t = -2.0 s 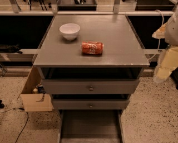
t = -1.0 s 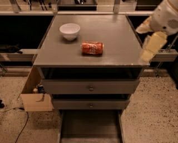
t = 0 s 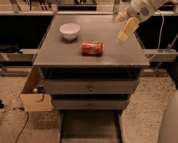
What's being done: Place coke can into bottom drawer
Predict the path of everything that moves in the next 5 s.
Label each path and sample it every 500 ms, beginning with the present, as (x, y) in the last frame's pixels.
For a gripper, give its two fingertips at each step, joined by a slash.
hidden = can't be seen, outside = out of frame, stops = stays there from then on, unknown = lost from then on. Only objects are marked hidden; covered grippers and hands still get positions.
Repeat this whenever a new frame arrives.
robot gripper with yellow fingers: (118, 43)/(116, 20) (114, 42)/(113, 20) (105, 41)/(105, 19) (97, 40)/(99, 20) (93, 42)/(96, 23) (92, 46)/(95, 27) (92, 52)/(94, 32) (93, 58)/(95, 40) (91, 57)/(93, 41) (91, 55)/(93, 44) (91, 55)/(93, 44)

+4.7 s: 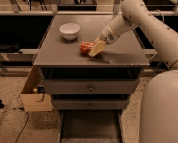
red coke can: (91, 49) (91, 49) (94, 50) (98, 53) (102, 56) (105, 66) (108, 76) (106, 73) (108, 77) (109, 82) (111, 94)
robot gripper with yellow fingers: (91, 55)/(93, 44) (91, 54)/(93, 44) (94, 56)/(95, 46) (97, 59)/(99, 49) (101, 61)/(102, 52) (104, 73)/(105, 62) (107, 84)/(109, 73) (105, 80)/(107, 70) (107, 84)/(108, 74) (108, 89)/(110, 79) (110, 101)/(111, 91)

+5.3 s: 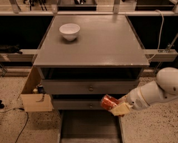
red coke can: (113, 106) (112, 120) (109, 124) (105, 129) (102, 126) (99, 122) (98, 119) (96, 120) (94, 120) (92, 120) (88, 121)
robot gripper with yellow fingers: (112, 113)/(113, 103) (111, 127)/(112, 116) (107, 131)/(108, 121) (103, 135)/(105, 126) (100, 132)/(102, 123) (97, 127)/(98, 120) (95, 123)/(97, 116) (94, 124)/(96, 117) (92, 125)/(94, 117) (90, 125)/(92, 117) (85, 126)/(89, 118)

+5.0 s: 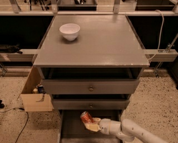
red coke can: (88, 121) (84, 123) (82, 122) (83, 123) (82, 123) (82, 125) (83, 128) (82, 127) (82, 127) (82, 127) (81, 130)
robot gripper with yellow fingers: (85, 126)/(89, 118) (80, 128)/(84, 121) (79, 127)/(83, 120) (80, 128)/(84, 121) (79, 128)/(83, 121) (79, 129)/(83, 123) (81, 132)/(83, 126) (80, 131)/(83, 125) (79, 130)/(82, 125) (79, 130)/(82, 125) (79, 134)/(82, 128)

